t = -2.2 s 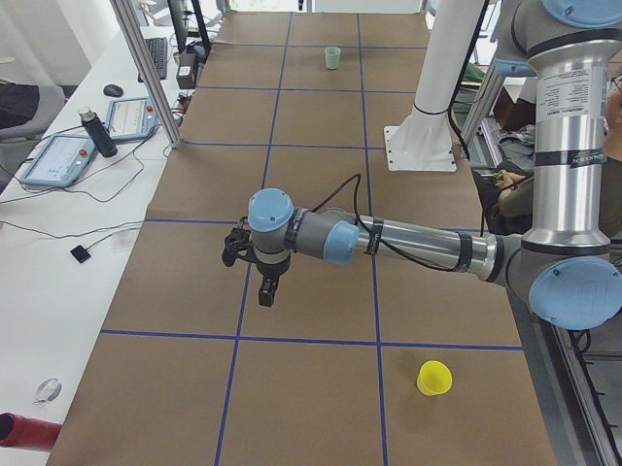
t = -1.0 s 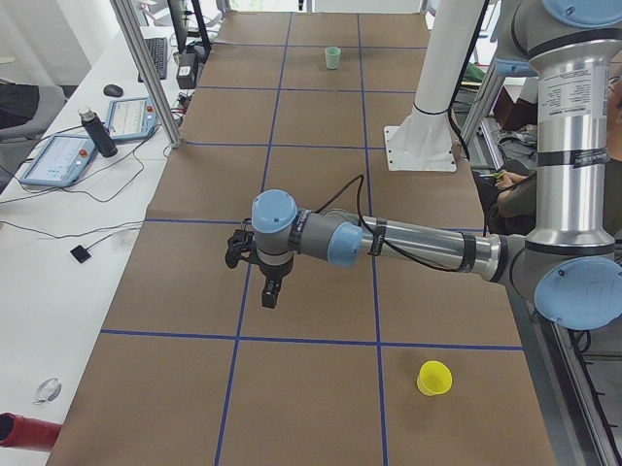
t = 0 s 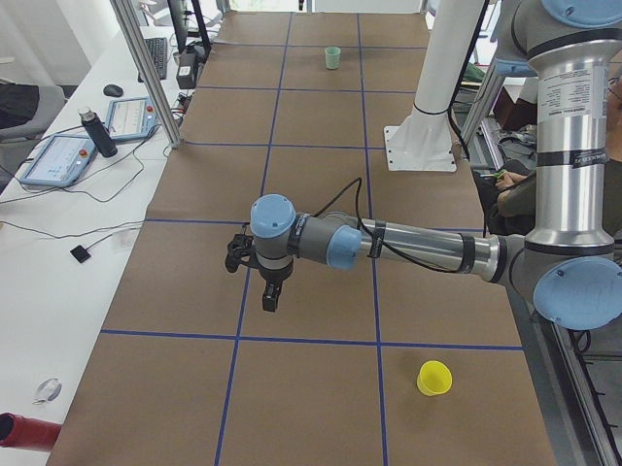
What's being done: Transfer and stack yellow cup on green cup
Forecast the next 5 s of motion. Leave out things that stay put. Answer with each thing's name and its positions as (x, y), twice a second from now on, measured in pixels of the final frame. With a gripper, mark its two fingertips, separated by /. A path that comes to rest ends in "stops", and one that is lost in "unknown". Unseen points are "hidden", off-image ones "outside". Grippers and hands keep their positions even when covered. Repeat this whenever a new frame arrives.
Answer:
robot's left gripper: (273, 306)/(282, 275) (273, 305)/(282, 274) (275, 303)/(284, 272) (274, 299)/(282, 268) (274, 297)/(271, 265) (275, 296)/(260, 270) (285, 305)/(262, 287) (329, 329)/(299, 322) (372, 330)/(339, 335) (397, 336)/(367, 346) (420, 339)/(392, 353)
robot's right gripper: (302, 13)/(302, 6) (302, 14)/(302, 6) (302, 14)/(302, 6) (302, 14)/(303, 6) (302, 15)/(303, 7) (302, 17)/(302, 9) (303, 21)/(303, 13) (305, 28)/(304, 21) (306, 33)/(305, 26) (309, 38)/(306, 31) (311, 39)/(308, 32)

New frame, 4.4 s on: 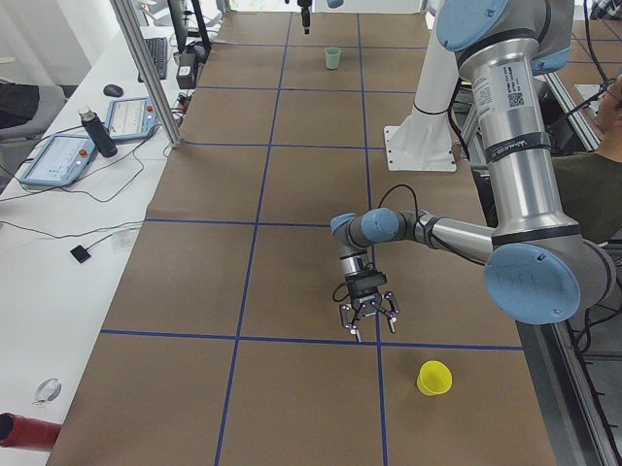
yellow cup: (434, 378) (434, 378) (434, 378) (434, 378) (434, 378) (435, 378) (438, 382) (440, 386) (442, 391) (416, 401) (390, 411)
robot's left gripper: (391, 334)/(360, 343) (415, 340)/(387, 353) (429, 344)/(402, 358) (437, 358)/(410, 372) (440, 363)/(412, 376) (445, 374)/(416, 387) (447, 377)/(418, 390) (445, 381)/(423, 391) (452, 394)/(429, 403) (447, 420)/(420, 424) (407, 428)/(378, 424)

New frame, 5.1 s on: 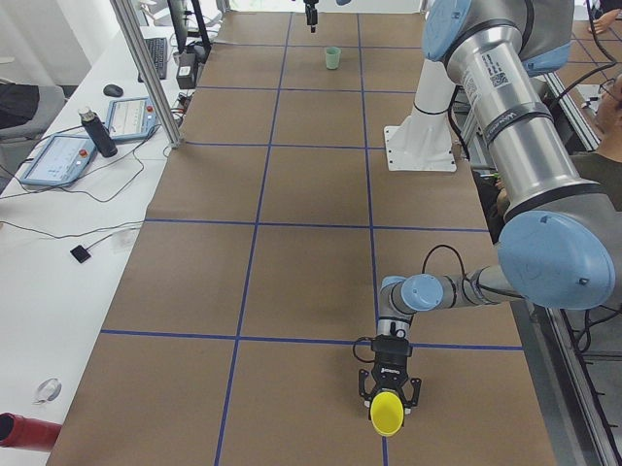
yellow cup: (387, 413) (315, 343) (265, 278) (257, 221) (249, 164) (253, 136) (265, 126) (277, 117) (281, 113) (285, 110) (289, 108)
robot's left gripper: (400, 426)/(372, 421) (326, 374)/(306, 360) (256, 282)/(245, 266) (232, 211)/(229, 196) (242, 162)/(242, 147) (251, 140)/(255, 126) (263, 128)/(271, 116) (273, 125)/(282, 116) (278, 122)/(289, 114) (282, 118)/(294, 110) (284, 117)/(295, 109)
robot's right gripper: (314, 35)/(310, 28) (313, 33)/(310, 26) (312, 35)/(309, 28) (310, 36)/(307, 29) (303, 36)/(300, 29) (293, 37)/(289, 31) (286, 51)/(284, 46) (279, 68)/(277, 63) (270, 82)/(268, 75) (271, 91)/(268, 84) (280, 99)/(276, 92)

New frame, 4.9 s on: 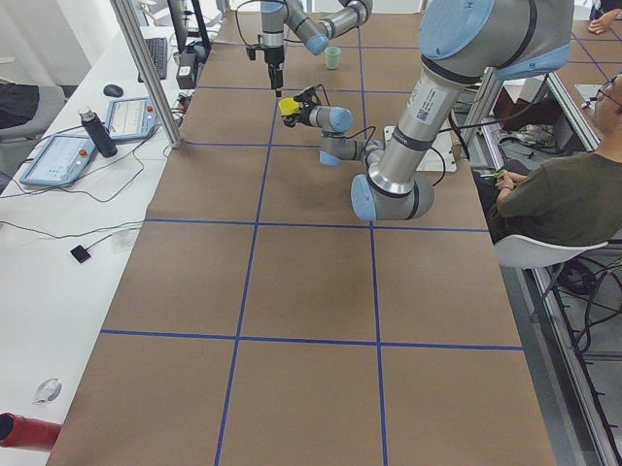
yellow cup: (289, 108) (290, 108) (291, 108) (291, 105) (292, 105) (293, 104) (291, 98) (285, 87) (280, 75) (289, 63) (303, 50)
robot's left gripper: (284, 117)/(295, 110) (285, 116)/(296, 109) (285, 115)/(297, 108) (285, 113)/(297, 106) (287, 113)/(299, 105) (288, 112)/(299, 105) (288, 112)/(304, 102) (289, 112)/(305, 102) (288, 115)/(304, 104) (284, 118)/(300, 106) (249, 144)/(262, 130)
robot's right gripper: (279, 98)/(275, 91) (285, 102)/(281, 96) (288, 101)/(284, 95) (289, 101)/(286, 96) (290, 101)/(289, 99) (294, 101)/(293, 100) (296, 101)/(296, 101) (294, 97)/(294, 96) (283, 78)/(283, 77) (286, 47)/(286, 47) (307, 34)/(307, 34)

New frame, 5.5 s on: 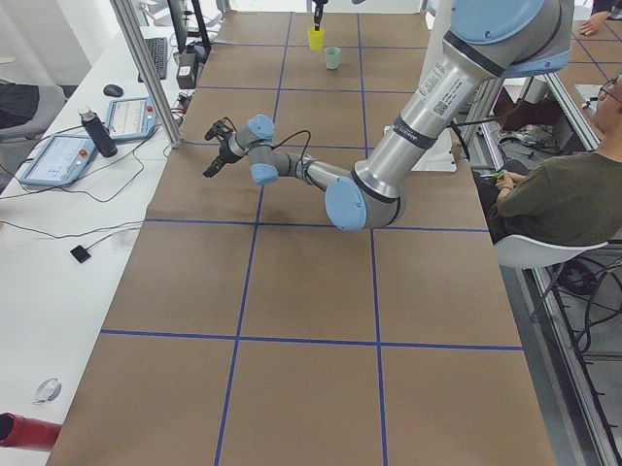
yellow cup: (316, 38) (321, 38) (325, 40) (329, 42) (330, 43) (331, 43) (331, 49) (330, 54) stops
robot's left gripper: (207, 173)/(220, 159) (185, 203)/(195, 186) (187, 214)/(196, 196) (190, 216)/(199, 198) (191, 216)/(200, 198) (191, 216)/(200, 198) (191, 216)/(200, 198) (191, 228)/(200, 207) (209, 267)/(219, 241) (237, 294)/(249, 266) (254, 289)/(267, 262)
robot's right gripper: (318, 33)/(318, 33) (325, 33)/(325, 33) (330, 35)/(330, 35) (331, 37)/(331, 37) (332, 38)/(332, 37) (333, 38)/(334, 38) (330, 42)/(331, 38) (324, 39)/(325, 32) (308, 31)/(311, 24) (305, 28)/(307, 20) (303, 26)/(305, 17)

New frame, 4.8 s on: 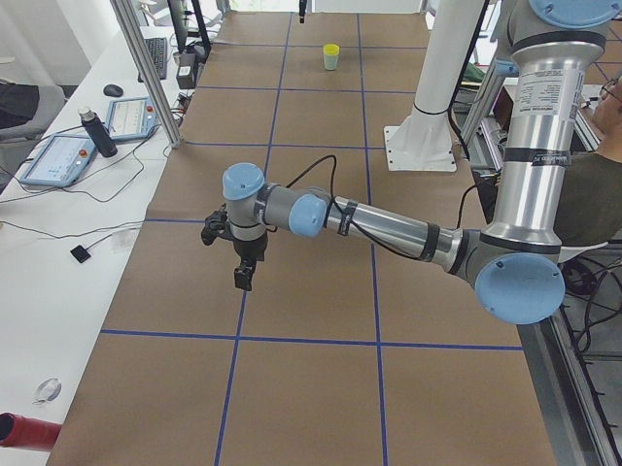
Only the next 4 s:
robot's left gripper: (247, 289)/(259, 262) (268, 301)/(279, 274) (283, 299)/(290, 268) (273, 291)/(281, 261) (265, 295)/(275, 265) (260, 303)/(270, 273) (255, 310)/(265, 280) stops

